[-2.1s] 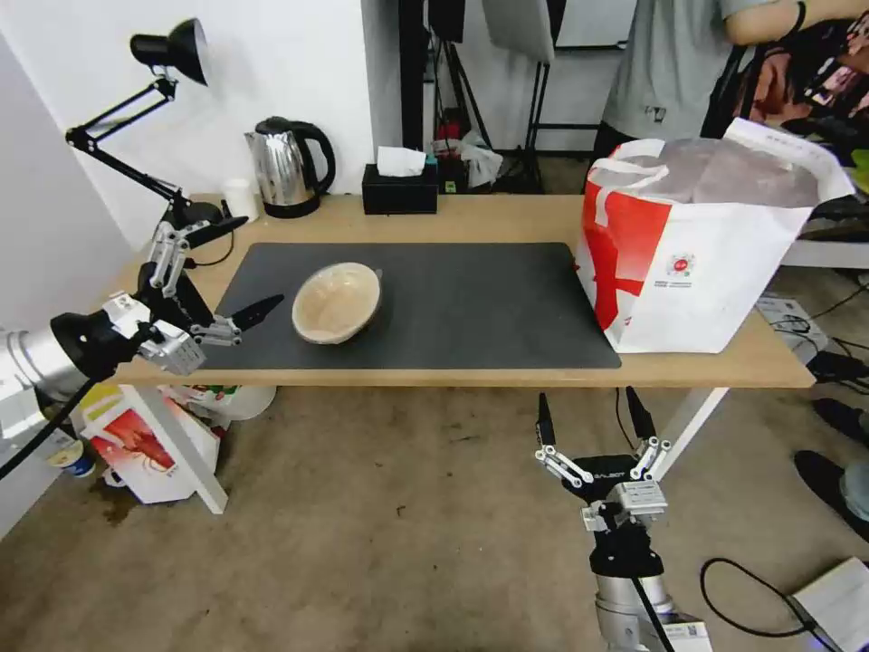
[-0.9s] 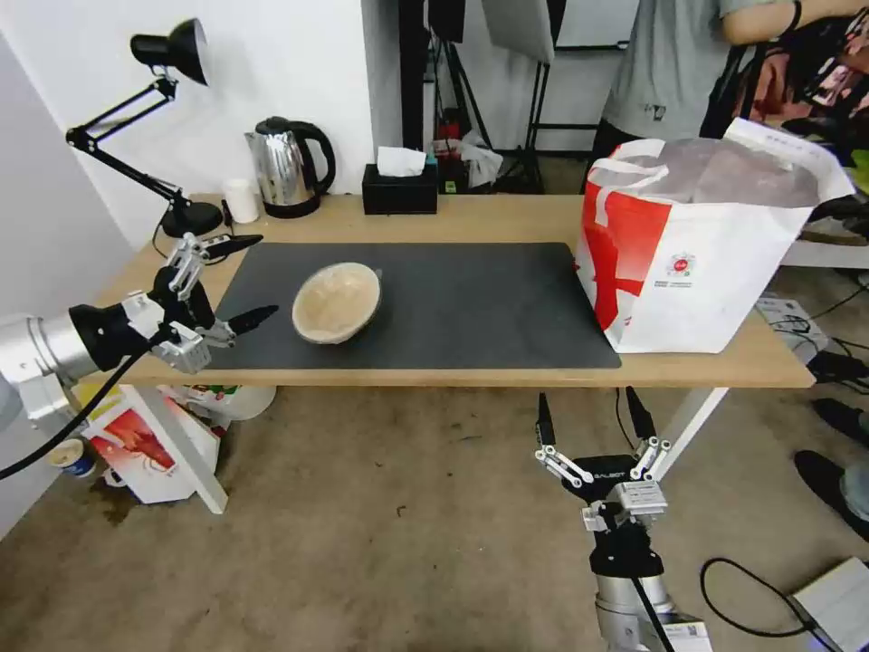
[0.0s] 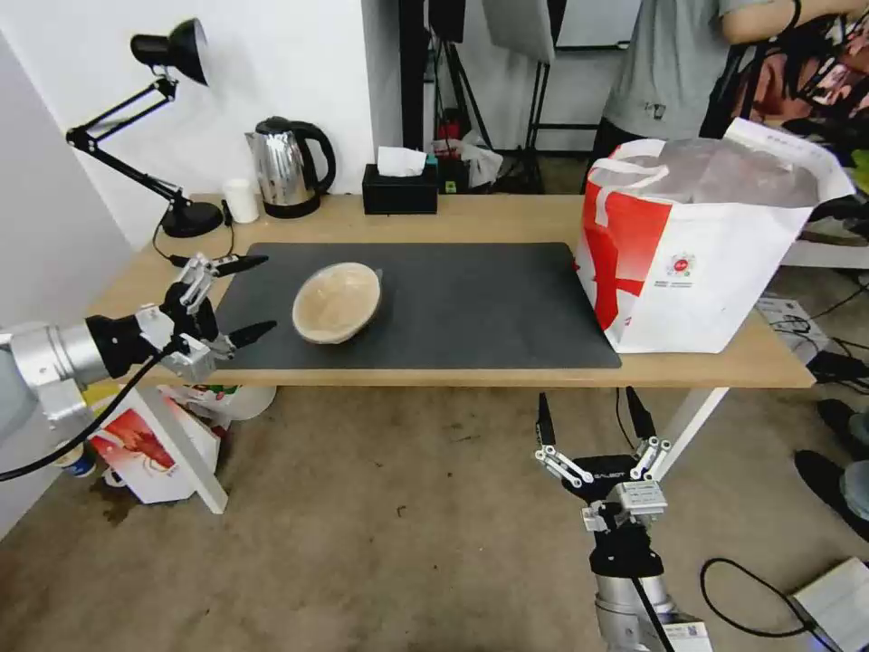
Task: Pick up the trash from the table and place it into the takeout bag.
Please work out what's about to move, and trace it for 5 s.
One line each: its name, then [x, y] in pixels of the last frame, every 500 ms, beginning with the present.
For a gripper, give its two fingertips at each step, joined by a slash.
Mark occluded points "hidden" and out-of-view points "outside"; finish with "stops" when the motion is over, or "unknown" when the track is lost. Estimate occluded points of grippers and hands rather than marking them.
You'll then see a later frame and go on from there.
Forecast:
left gripper: [269, 258]/[277, 322] [273, 259]/[279, 323] [277, 261]/[281, 323] [285, 263]/[287, 326] [294, 267]/[295, 329] [304, 271]/[301, 331] [312, 274]/[306, 333] [304, 268]/[295, 328] [281, 247]/[272, 310] [288, 261]/[276, 323] [295, 268]/[280, 329]

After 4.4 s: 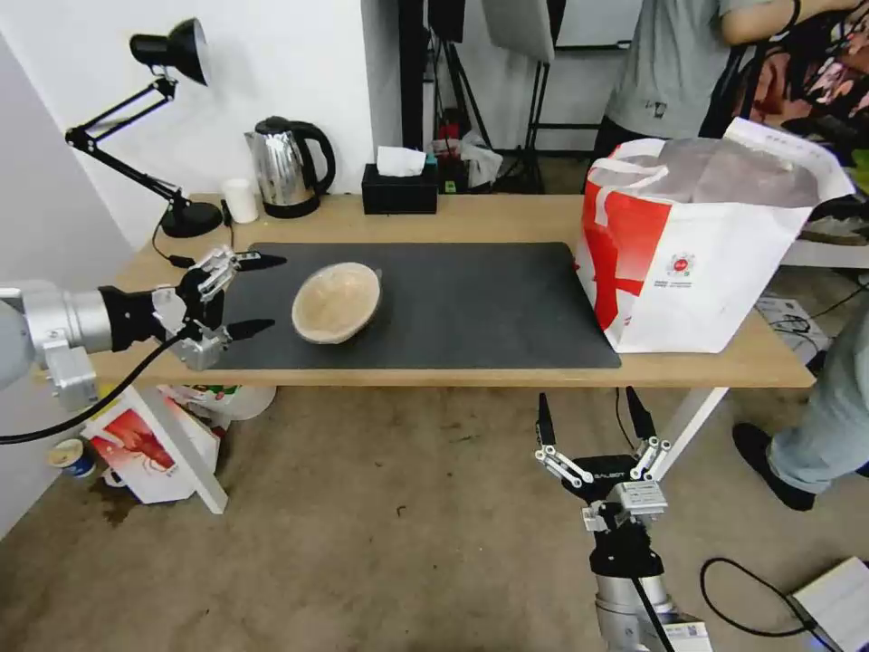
left gripper: [287, 259]/[276, 322] [293, 266]/[279, 328] [304, 271]/[288, 330] [312, 268]/[294, 327] [317, 269]/[299, 327] [323, 274]/[304, 332] [327, 279]/[308, 336] [325, 284]/[306, 340] [323, 289]/[303, 343] stops

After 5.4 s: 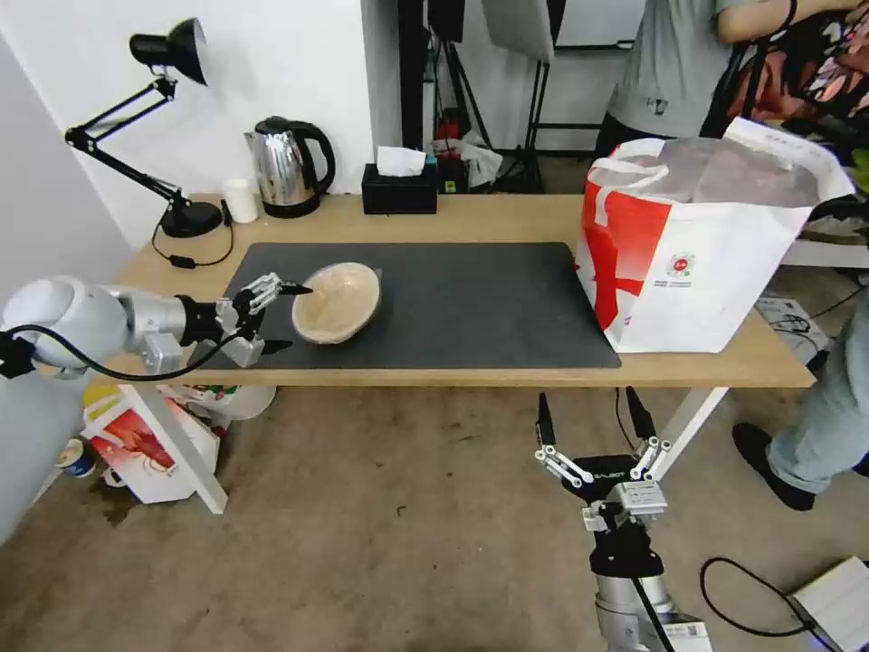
beige disposable bowl: [337, 303] [337, 303] [337, 303] [337, 303] [338, 303] [340, 271] [342, 230] [345, 190] [395, 152] [449, 122] [517, 113]
left gripper: [314, 291]/[293, 342] [315, 292]/[295, 343] [318, 297]/[298, 347] [323, 304]/[302, 350] [327, 317]/[314, 341] [326, 292]/[317, 308] [325, 259]/[317, 271] [323, 225]/[318, 234] [369, 192]/[364, 199] [421, 162]/[415, 169] [487, 147]/[481, 155]

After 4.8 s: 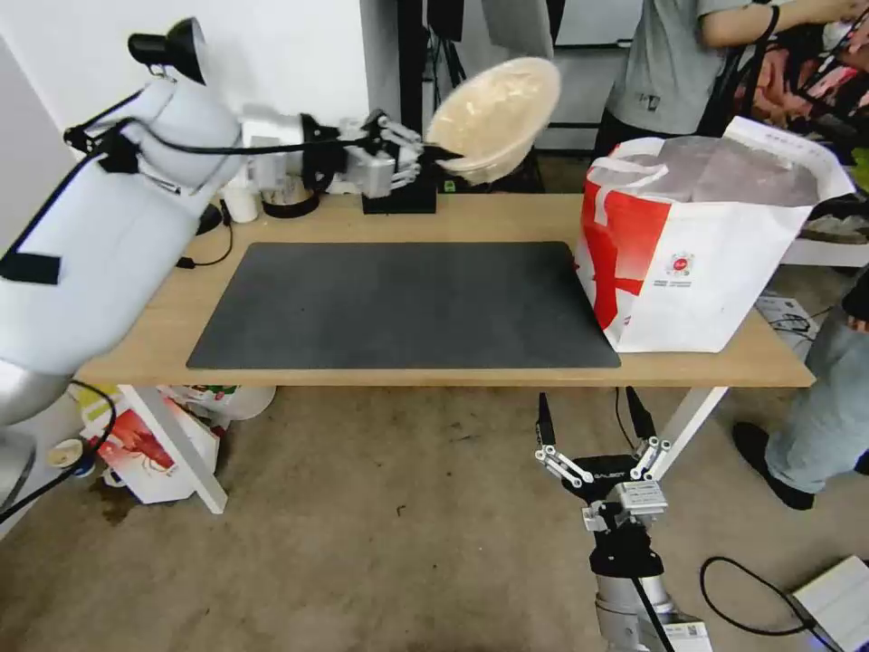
beige disposable bowl: [493, 121] [553, 102] [593, 92] [655, 99] [691, 135] [688, 143] [698, 185] hidden hidden hidden hidden
left gripper: [464, 155]/[459, 163] [520, 134]/[515, 143] [557, 120]/[552, 128] [616, 125]/[610, 134] [652, 157]/[647, 166] [653, 166]/[648, 174] [663, 156]/[649, 178] [633, 86]/[631, 137] [603, 17]/[613, 95] [477, 1]/[508, 50] [327, 17]/[388, 46]

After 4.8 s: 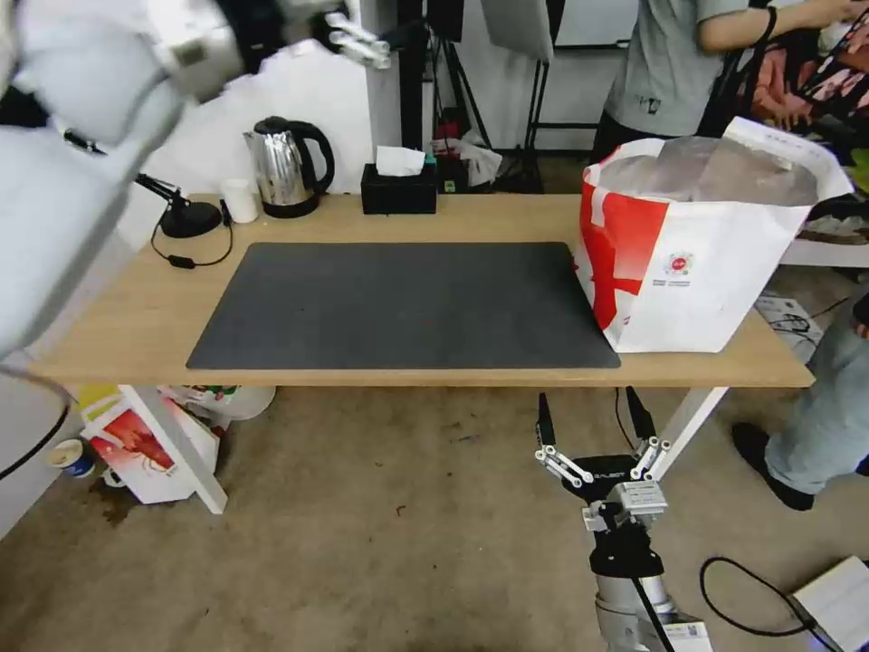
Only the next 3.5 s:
left gripper: [387, 0]/[432, 23] [237, 43]/[322, 81] [87, 86]/[212, 138] [81, 160]/[205, 201] [110, 241]/[224, 265] [139, 322]/[242, 329] [157, 362]/[253, 365] [171, 393]/[262, 394]

